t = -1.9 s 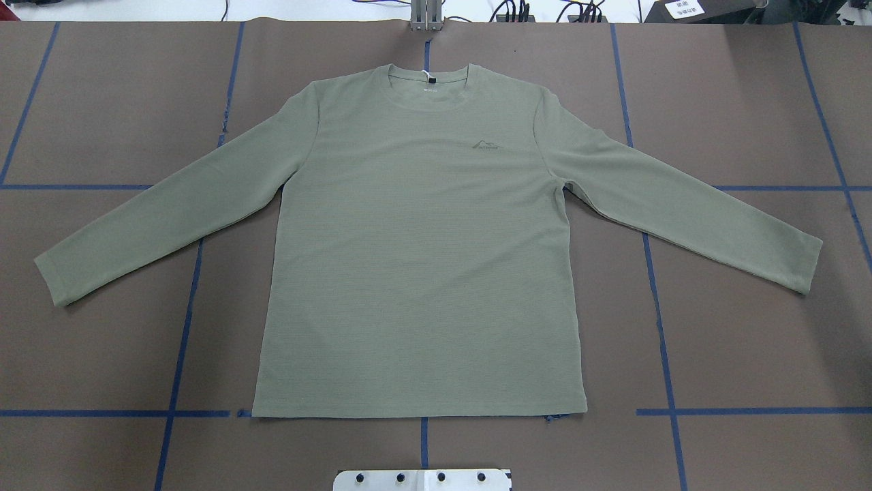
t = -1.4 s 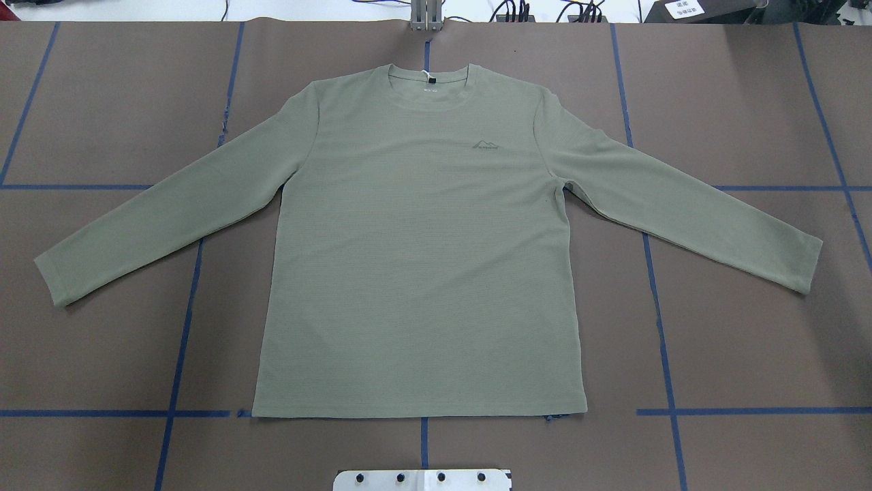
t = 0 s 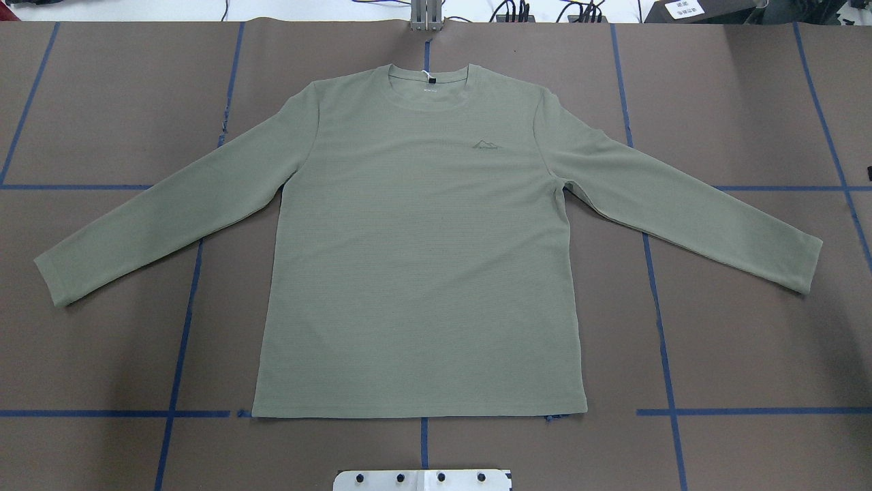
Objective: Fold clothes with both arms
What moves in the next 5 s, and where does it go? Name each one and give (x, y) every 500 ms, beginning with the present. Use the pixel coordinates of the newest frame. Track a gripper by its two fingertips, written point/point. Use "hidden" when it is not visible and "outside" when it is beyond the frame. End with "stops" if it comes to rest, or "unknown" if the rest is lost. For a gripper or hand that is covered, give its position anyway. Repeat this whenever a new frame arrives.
green long-sleeve shirt: (425, 241) (425, 241) (425, 241) (425, 241) (425, 241) (425, 241) (425, 241) (424, 241) (421, 240) (409, 241) (394, 241)
robot's right gripper: outside (791, 209)/(830, 208) (793, 226)/(831, 226) (790, 234)/(828, 235) (786, 239)/(823, 239) (787, 240)/(819, 240) (788, 240)/(815, 240) (791, 234)/(793, 234) (768, 211)/(770, 211) (699, 154)/(701, 154) (538, 101)/(540, 102)

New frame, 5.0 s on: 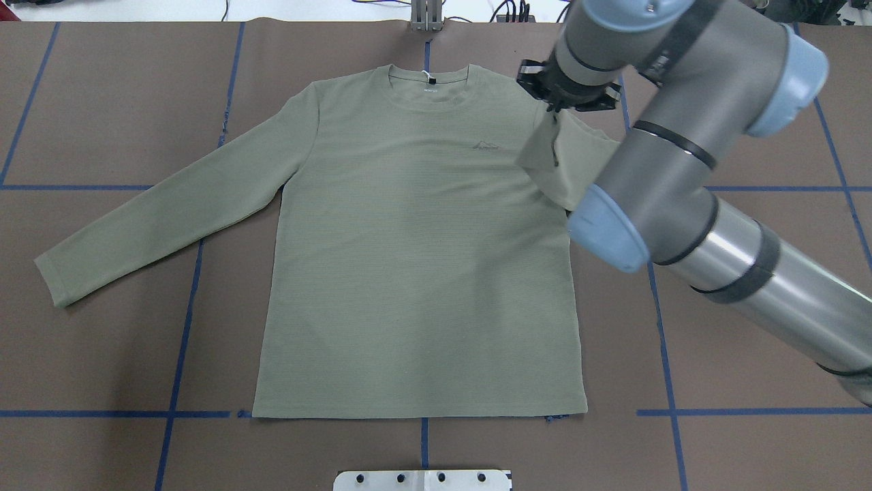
robot's left gripper: outside outside outside outside outside outside outside outside outside/(8, 239) (18, 258)/(54, 290) (33, 274)/(67, 306)
robot's right gripper: (550, 106)/(553, 107) (406, 60)/(409, 61) (342, 118)/(345, 119) (328, 125)/(330, 125) (318, 101)/(334, 107) (298, 71)/(348, 94) (383, 43)/(439, 59) (573, 28)/(632, 29) (784, 56)/(840, 49) (859, 109)/outside (865, 118)/outside

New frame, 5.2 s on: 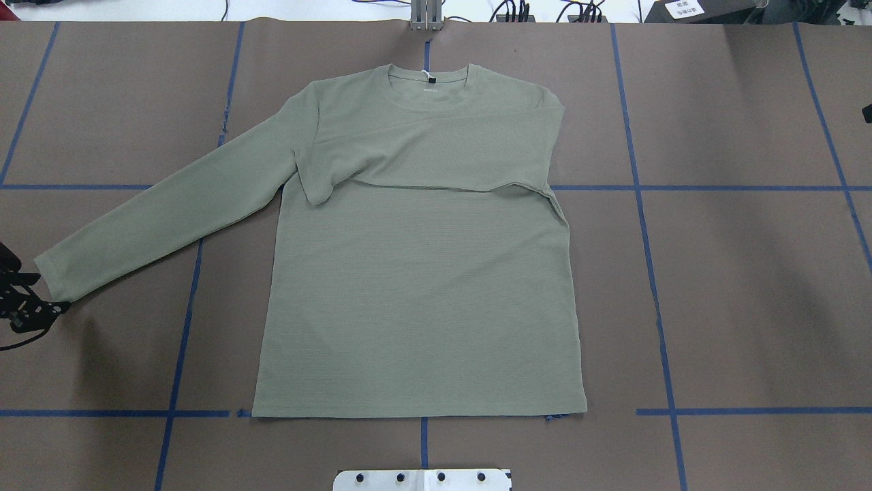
green long-sleeve shirt: (381, 243) (381, 243) (383, 242) (387, 242) (393, 241) (407, 241) (417, 242) stops
robot's left gripper: (38, 278)/(69, 307) (47, 285)/(73, 311) (54, 289)/(72, 307) (69, 276)/(70, 277) (114, 197)/(116, 198) (249, 116)/(250, 116) (410, 96)/(411, 96) (503, 159)/(504, 159) (514, 203)/(516, 203) (524, 203)/(538, 208) (457, 186)/(506, 200)
robot's right gripper: (866, 118)/outside (867, 119)/outside (867, 120)/outside (871, 129)/outside outside outside outside outside outside outside (855, 124)/outside

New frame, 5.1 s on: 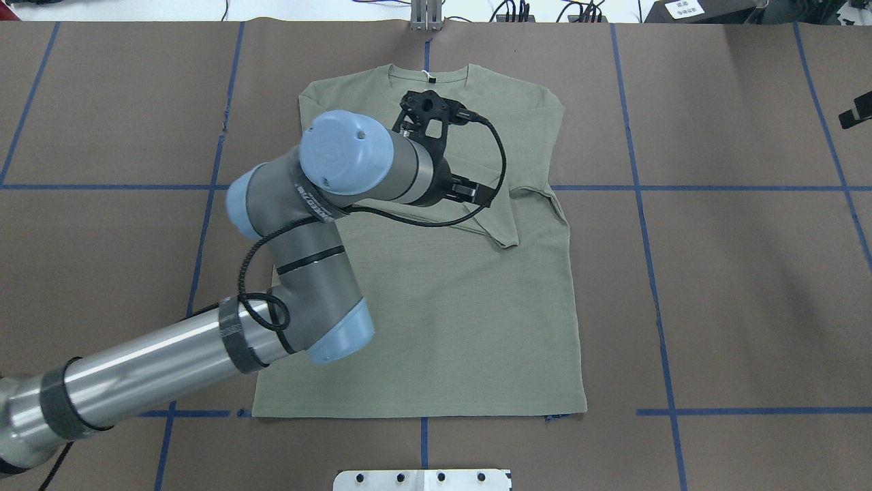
robot's left gripper: (432, 181)/(481, 196) (287, 159)/(337, 181) (196, 147)/(244, 173) (132, 154)/(176, 181) (128, 156)/(170, 183) (129, 156)/(171, 183) stops
robot's right gripper: (837, 122)/outside (671, 127)/(723, 120) (537, 168)/(592, 164) (461, 165)/(506, 162) (455, 181)/(485, 178) (456, 195)/(483, 192) (461, 203)/(484, 199) (472, 202)/(474, 202) (504, 188)/(505, 188) (546, 182)/(547, 181) (551, 180)/(553, 179)

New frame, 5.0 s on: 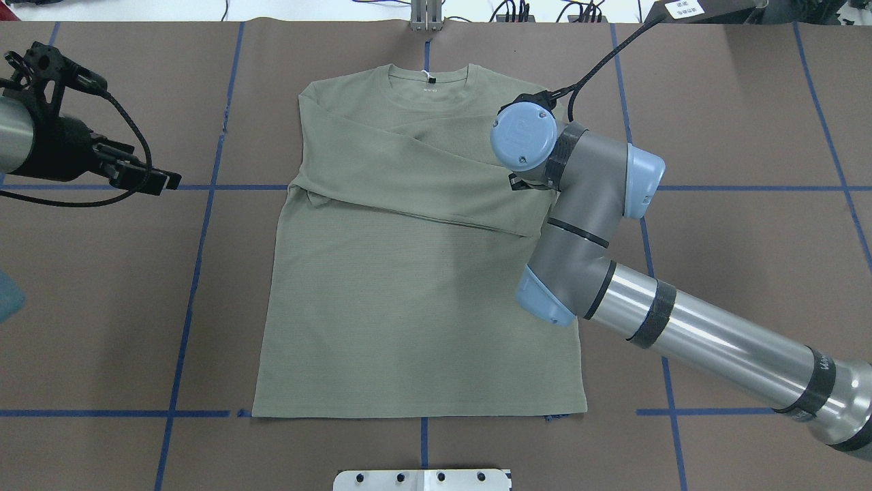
robot's left gripper: (135, 154)/(178, 181) (137, 155)/(182, 177) (141, 176)/(187, 185) (173, 256)/(215, 253) (221, 345)/(264, 332) (243, 390)/(283, 375) (254, 396)/(288, 382) (251, 398)/(285, 384) (254, 403)/(287, 390) (258, 408)/(288, 397) (272, 407)/(279, 404)
robot's right gripper: (552, 180)/(553, 179) (519, 176)/(553, 172) (536, 208)/(588, 218) (559, 281)/(608, 302) (561, 316)/(606, 342) (559, 319)/(604, 345) (558, 320)/(604, 345) (556, 323)/(602, 349) (555, 325)/(601, 351) stops

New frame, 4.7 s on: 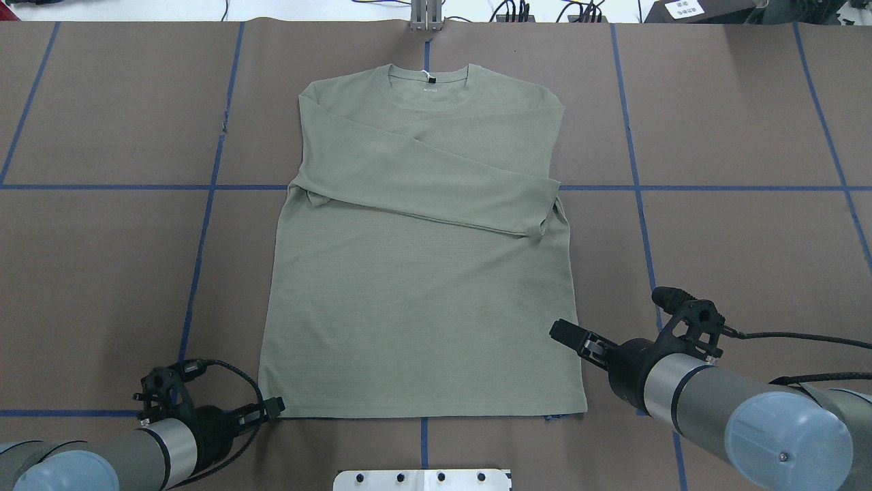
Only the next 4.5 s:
green long-sleeve shirt: (422, 244) (424, 244) (425, 244) (426, 244) (426, 244) (426, 244) (426, 244) (426, 244) (427, 245) (428, 293)
robot's left gripper: (266, 408)/(285, 401) (274, 406)/(275, 405) (276, 402)/(277, 401) (284, 398)/(285, 398) (285, 398)/(286, 398) (285, 398)/(286, 398) (285, 398)/(286, 397) (285, 398)/(286, 397) (285, 398)/(286, 398) (249, 432)/(250, 432)
robot's right gripper: (554, 328)/(600, 353) (553, 332)/(599, 356) (551, 354)/(595, 380) (564, 383)/(600, 406) (568, 392)/(603, 413) (564, 394)/(593, 411) (565, 395)/(587, 408) (574, 398)/(579, 401) (583, 388)/(583, 388) (627, 419)/(628, 420)

